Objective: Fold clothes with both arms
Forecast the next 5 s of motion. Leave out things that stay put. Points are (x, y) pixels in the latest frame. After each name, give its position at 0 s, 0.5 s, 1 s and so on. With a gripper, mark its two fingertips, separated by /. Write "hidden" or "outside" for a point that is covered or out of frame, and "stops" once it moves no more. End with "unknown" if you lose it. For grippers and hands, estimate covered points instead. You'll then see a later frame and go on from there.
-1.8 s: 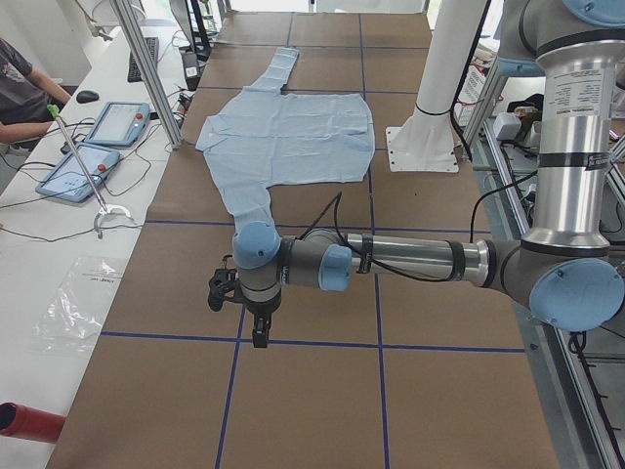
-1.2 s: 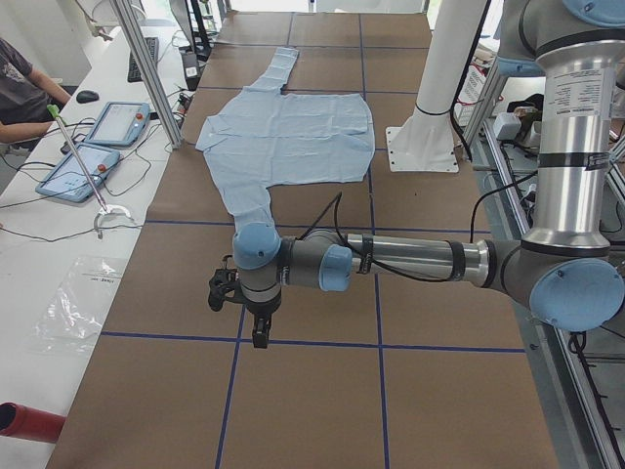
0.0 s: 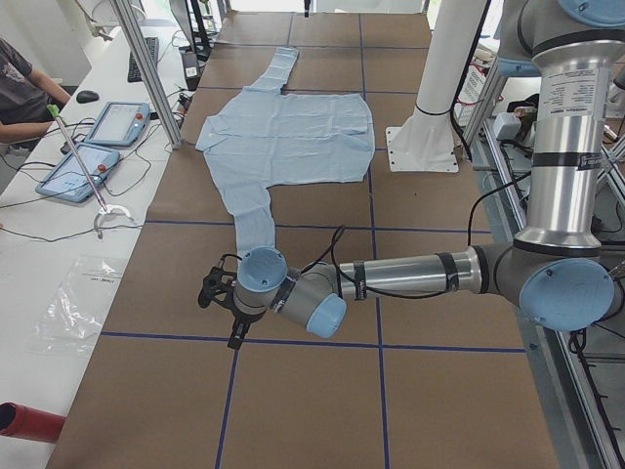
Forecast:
robot's left gripper: (236, 339)/(249, 306) (235, 329)/(249, 297) (235, 323)/(250, 292) (235, 322)/(250, 291) (235, 322)/(250, 292) (235, 322)/(250, 292) (234, 321)/(249, 291) (234, 322)/(249, 291) (232, 325)/(248, 294) (233, 329)/(248, 298) (233, 333)/(248, 302)
robot's right gripper: (307, 18)/(308, 11) (298, 34)/(298, 28) (292, 44)/(292, 37) (294, 51)/(295, 44) (296, 54)/(297, 47) (297, 54)/(297, 49) (296, 53)/(296, 51) (291, 46)/(291, 46) (275, 45)/(275, 45) (259, 65)/(259, 65) (244, 91)/(244, 91)

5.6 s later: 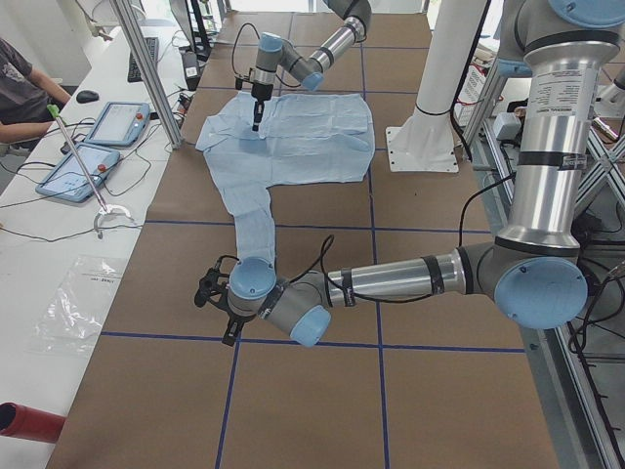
robot's left gripper: (232, 335)/(246, 303) (231, 335)/(245, 304) (228, 335)/(242, 304) (230, 315)/(240, 286) (249, 291)/(252, 264) (270, 282)/(269, 257) (270, 286)/(268, 265) (270, 285)/(268, 268) (270, 284)/(269, 270) (269, 280)/(269, 274) (267, 264)/(267, 264)
robot's right gripper: (256, 132)/(256, 131) (258, 150)/(258, 146) (260, 155)/(259, 145) (262, 137)/(262, 126) (263, 114)/(263, 102) (266, 90)/(264, 78) (270, 82)/(268, 71) stops

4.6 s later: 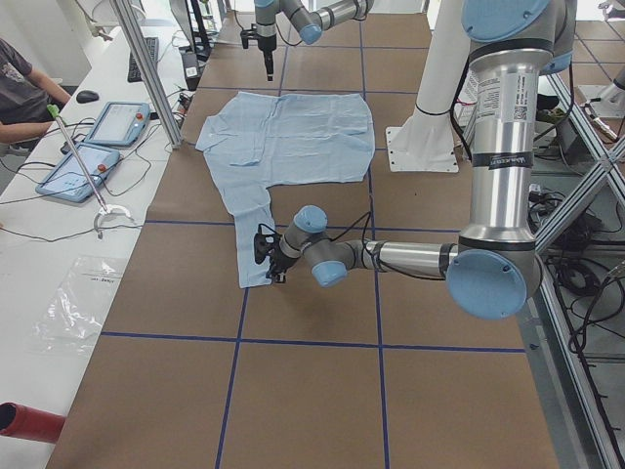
light blue shirt: (278, 150) (279, 148) (280, 145) (282, 142) (282, 140) stops
robot's left gripper: (269, 277)/(269, 275) (265, 251)/(265, 251) (255, 190)/(255, 190) (257, 144)/(257, 144) (244, 111)/(244, 111) (237, 93)/(237, 93) (246, 98)/(246, 98) (258, 110)/(258, 110) (270, 112)/(270, 111) (281, 104)/(278, 92) (287, 111)/(283, 91)
robot's right gripper: (271, 81)/(269, 69) (274, 76)/(272, 65) (285, 65)/(282, 54) (295, 56)/(291, 45) stops

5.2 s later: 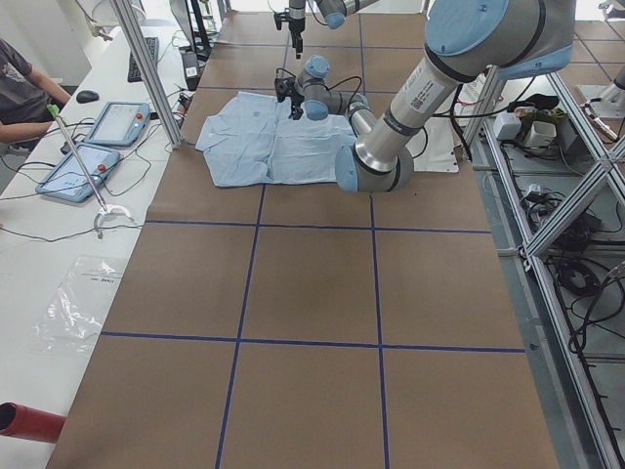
robot's left gripper: (290, 118)/(286, 98) (304, 144)/(303, 124) (313, 160)/(314, 141) (315, 165)/(316, 145) (315, 165)/(316, 145) (314, 164)/(316, 145) (314, 165)/(316, 145) (314, 165)/(315, 145) (314, 166)/(315, 146) (314, 170)/(315, 150) (324, 179)/(324, 160)
robot's right gripper: (299, 59)/(295, 49) (314, 67)/(312, 59) (335, 88)/(334, 78) (352, 100)/(351, 89) (356, 100)/(354, 90) (356, 100)/(355, 92) (357, 100)/(356, 94) (357, 100)/(356, 93) (357, 98)/(357, 95) stops

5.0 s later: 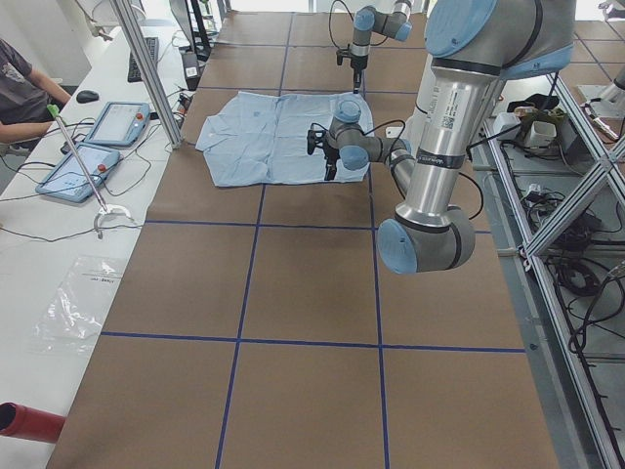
robot's left gripper: (326, 180)/(326, 160) (342, 183)/(341, 166) (349, 184)/(348, 169) (357, 184)/(355, 171) (358, 185)/(356, 172) (357, 184)/(356, 175) (357, 183)/(356, 176) (358, 182)/(358, 175) (360, 182)/(359, 175) (360, 179)/(360, 178) (360, 172)/(360, 172)

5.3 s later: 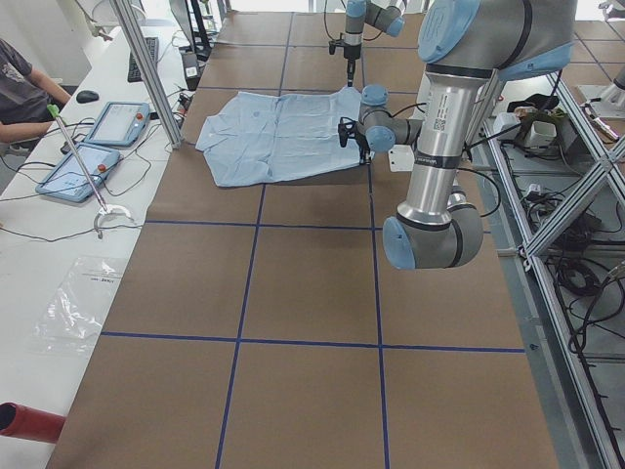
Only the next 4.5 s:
light blue shirt: (284, 136) (284, 136) (283, 136) (283, 135) (282, 135) (281, 135) (276, 135) (271, 136) (266, 135) (263, 135)
robot's left gripper: (362, 165)/(362, 164) (362, 163)/(362, 163) (360, 163)/(360, 162) (358, 164)/(358, 164) (359, 164)/(359, 164) (357, 164)/(357, 164) (344, 161)/(344, 161) (332, 153)/(332, 153) (317, 142)/(317, 142) (293, 139)/(293, 139)
robot's right gripper: (350, 87)/(350, 87) (347, 82)/(347, 82) (344, 79)/(344, 79) (342, 77)/(342, 77) (340, 74)/(340, 74) (337, 70)/(337, 70) (335, 69)/(335, 69) (330, 68)/(330, 68) (309, 66)/(309, 66) (281, 64)/(281, 64)

